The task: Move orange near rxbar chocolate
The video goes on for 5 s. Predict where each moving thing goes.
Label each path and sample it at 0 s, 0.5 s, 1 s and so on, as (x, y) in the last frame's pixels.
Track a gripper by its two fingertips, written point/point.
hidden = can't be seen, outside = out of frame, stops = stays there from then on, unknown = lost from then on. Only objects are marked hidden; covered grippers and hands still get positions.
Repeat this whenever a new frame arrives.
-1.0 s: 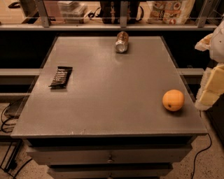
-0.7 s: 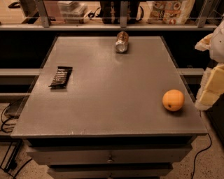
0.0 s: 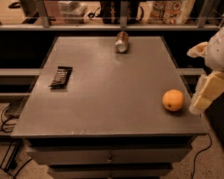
orange: (173, 100) (173, 100) (173, 100) (173, 100) (173, 100) (172, 92) (159, 72) (133, 53) (129, 53) (106, 52) (84, 54)
robot gripper with yellow fingers: (194, 110)/(189, 53) (181, 115)/(178, 62) (175, 119)/(175, 71) (173, 118)/(175, 78) (170, 112)/(172, 91) (169, 103)/(171, 83) (155, 83)/(160, 64) (129, 65)/(136, 46) (125, 66)/(133, 46) (101, 64)/(109, 45) (81, 66)/(90, 47)

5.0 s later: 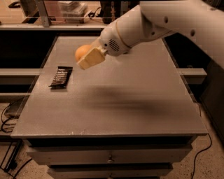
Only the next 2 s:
orange: (84, 54) (73, 61) (65, 68) (67, 72) (75, 75)
robot gripper with yellow fingers: (81, 66)/(90, 47) (69, 72)/(78, 55) (60, 78)/(69, 62) (60, 82)/(72, 64) (61, 87)/(83, 64)

